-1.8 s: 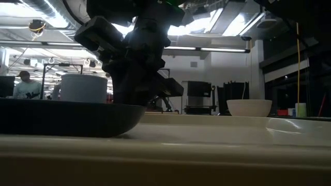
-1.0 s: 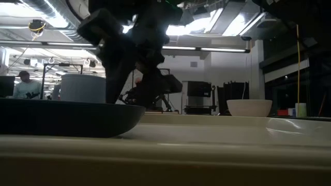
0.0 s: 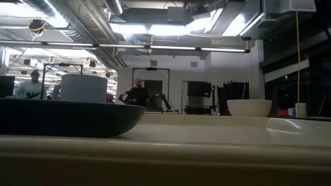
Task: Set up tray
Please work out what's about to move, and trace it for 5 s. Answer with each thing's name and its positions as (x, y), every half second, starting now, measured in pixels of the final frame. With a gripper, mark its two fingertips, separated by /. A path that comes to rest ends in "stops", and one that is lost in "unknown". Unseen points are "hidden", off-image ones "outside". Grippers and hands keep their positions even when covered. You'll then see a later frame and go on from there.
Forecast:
white bowl: (249, 108) (249, 108) (249, 108) (249, 108) (249, 108) (249, 108) (249, 108) (249, 108) (248, 108) (243, 101) (232, 65)
robot's right gripper: outside (195, 4)/(203, 12) (219, 16)/(223, 20) (244, 17)/(252, 23) (250, 52)/(259, 57) (236, 66)/(245, 70) (233, 88)/(240, 90) (229, 98)/(236, 101) (232, 106)/(237, 107) (238, 101)/(238, 101) (228, 56)/(229, 56)

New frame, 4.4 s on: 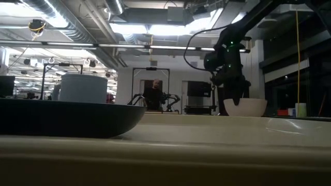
white bowl: (245, 108) (234, 72) (222, 47) (202, 44) (172, 59) (161, 38) (146, 6) (128, 4) (109, 2) (89, 5) (72, 25)
robot's right gripper: (237, 105)/(237, 105) (231, 67)/(231, 67) (216, 33)/(216, 33) (202, 26)/(202, 26) (169, 47)/(169, 48) outside/(156, 1) outside outside outside outside outside

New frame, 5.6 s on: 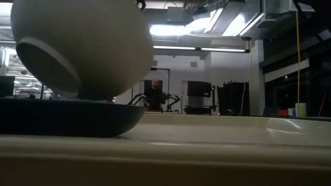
white bowl: (82, 39) (98, 6) (166, 0) (179, 1) (188, 4) (185, 7) (183, 7) (181, 6) (178, 5) (172, 6) (159, 14)
robot's left gripper: outside outside outside outside outside outside outside outside outside outside (132, 3)/(132, 3)

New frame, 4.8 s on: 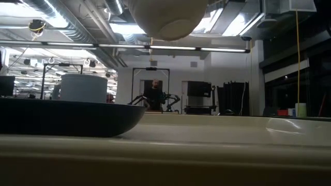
white bowl: (168, 6) (155, 17) (121, 9) (123, 5) (126, 2) (109, 13) (78, 34) (48, 55) (36, 67) (37, 71) (37, 71)
robot's left gripper: outside (126, 4)/(125, 4) outside outside outside outside (28, 34)/(28, 34) outside outside outside outside

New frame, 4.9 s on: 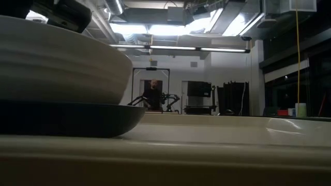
white bowl: (38, 71) (34, 73) stops

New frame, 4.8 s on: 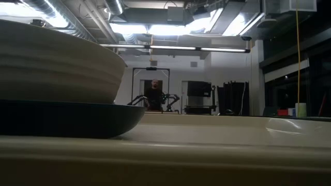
robot's left gripper: outside outside outside outside (118, 39)/(120, 38) (128, 56)/(130, 52) (128, 76)/(130, 72) (123, 75)/(125, 70) (117, 85)/(118, 79) (113, 93)/(115, 85) (105, 97)/(109, 90)

